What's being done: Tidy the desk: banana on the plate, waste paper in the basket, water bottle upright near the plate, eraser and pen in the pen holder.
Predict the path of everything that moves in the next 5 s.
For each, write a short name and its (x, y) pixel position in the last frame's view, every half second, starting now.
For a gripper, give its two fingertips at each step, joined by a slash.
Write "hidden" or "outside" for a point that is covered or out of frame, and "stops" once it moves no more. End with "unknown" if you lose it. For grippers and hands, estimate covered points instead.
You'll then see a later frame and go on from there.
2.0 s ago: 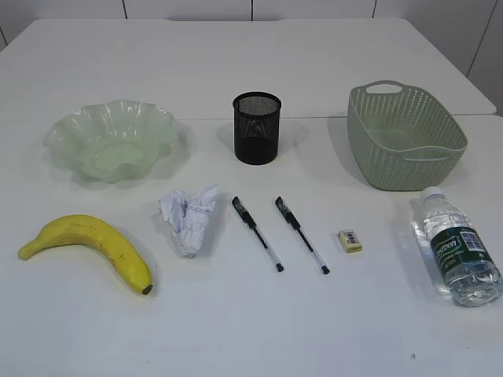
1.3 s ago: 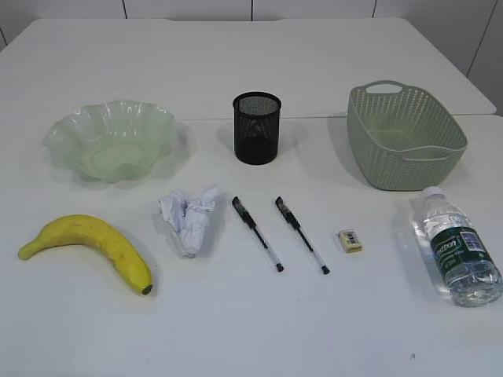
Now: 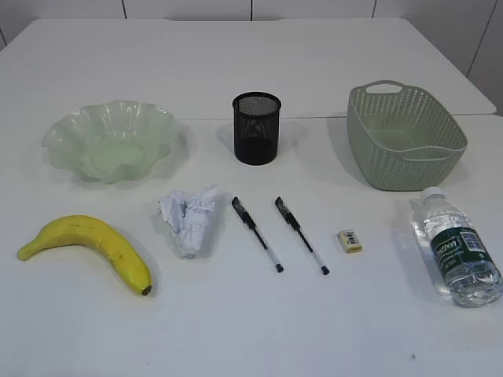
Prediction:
robot's left gripper: outside outside outside outside outside outside outside/(23, 162) (24, 203)/(65, 175) (34, 221)/(72, 194) (29, 238)/(66, 210) (59, 256)/(90, 226)

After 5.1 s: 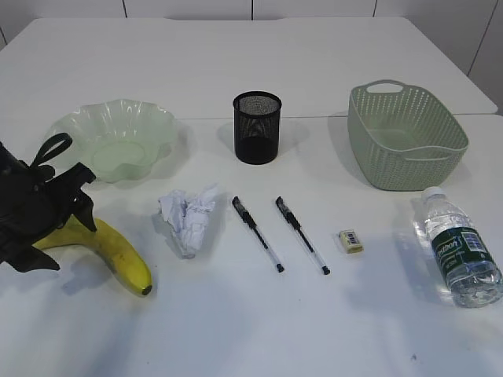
yellow banana: (93, 245) (93, 245) (93, 245) (93, 245) (93, 247) (89, 235) (80, 194) (85, 143) (93, 90) (98, 73) (103, 86)
robot's left gripper: (59, 259)/(90, 229) (75, 255)/(101, 224) (90, 240)/(114, 211) (91, 249)/(114, 223) (96, 245)/(110, 228) (95, 235)/(109, 218) (84, 193)/(98, 175) (82, 138)/(93, 118) (88, 67)/(94, 46) (109, 57)/(115, 38) (109, 80)/(115, 64)

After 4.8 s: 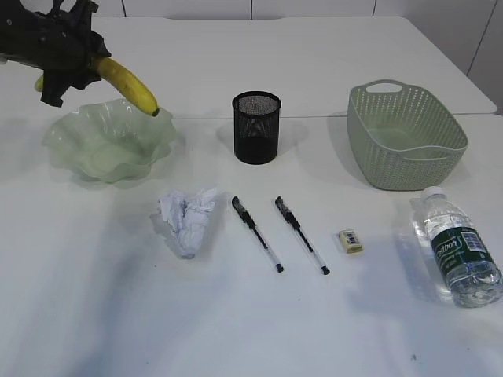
yellow banana: (100, 77) (109, 100) (115, 117) (116, 117) (118, 125) stops
robot's left gripper: (105, 70)/(111, 53) (120, 107)/(125, 92) (120, 114)/(125, 98) (120, 114)/(125, 97) (120, 116)/(126, 93) (99, 92)/(112, 70) (75, 110)/(100, 99) (78, 121)/(105, 120) (64, 115)/(92, 117) (34, 169)/(61, 170) outside/(3, 191)
robot's right gripper: outside outside outside outside outside outside outside outside outside outside (483, 160)/outside

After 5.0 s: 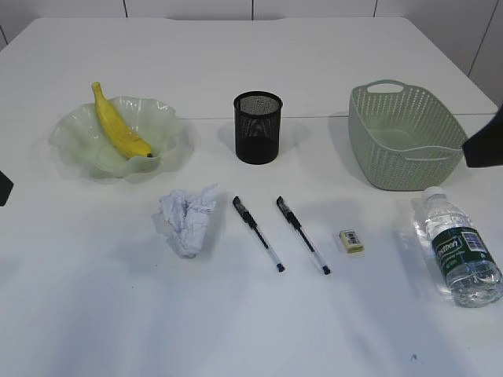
crumpled white paper: (189, 219) (189, 219) (189, 219) (189, 219) (189, 219) (189, 219) (189, 220) (187, 221) (184, 221) (190, 220) (229, 176)
robot's left gripper: outside/(1, 191) outside outside outside outside outside outside outside outside outside outside
robot's right gripper: (476, 157)/outside (427, 110)/(476, 102) (356, 90)/(402, 82) (242, 121)/(285, 113) (210, 167)/(251, 161) (184, 191)/(226, 190) (174, 209)/(215, 213) (172, 221)/(211, 226) (188, 222)/(195, 222) (193, 225)/(199, 225) (217, 193)/(223, 193)

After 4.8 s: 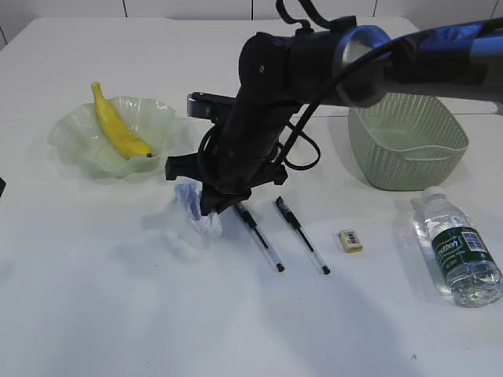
crumpled white paper: (199, 207) (263, 141) (330, 97) (388, 77) (404, 111) (401, 142) stops
robot's right gripper: (204, 210)/(209, 210) (252, 153)/(257, 153) (346, 102)/(351, 103) (401, 76)/(406, 77) (412, 96)/(424, 98) (403, 100)/(431, 106) (416, 66)/(448, 74) (411, 56)/(448, 58) (458, 15)/(500, 16) (484, 39)/outside outside

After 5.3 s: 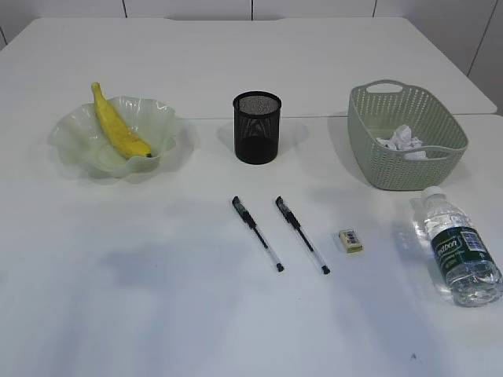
robot's right gripper: outside outside (467, 171)/outside (437, 169)/(476, 168) (418, 195)/(461, 194) (417, 208)/(459, 208) (415, 218)/(457, 217) (414, 221)/(456, 220) (414, 224)/(455, 223) (421, 224)/(448, 224) (422, 225)/(447, 224)

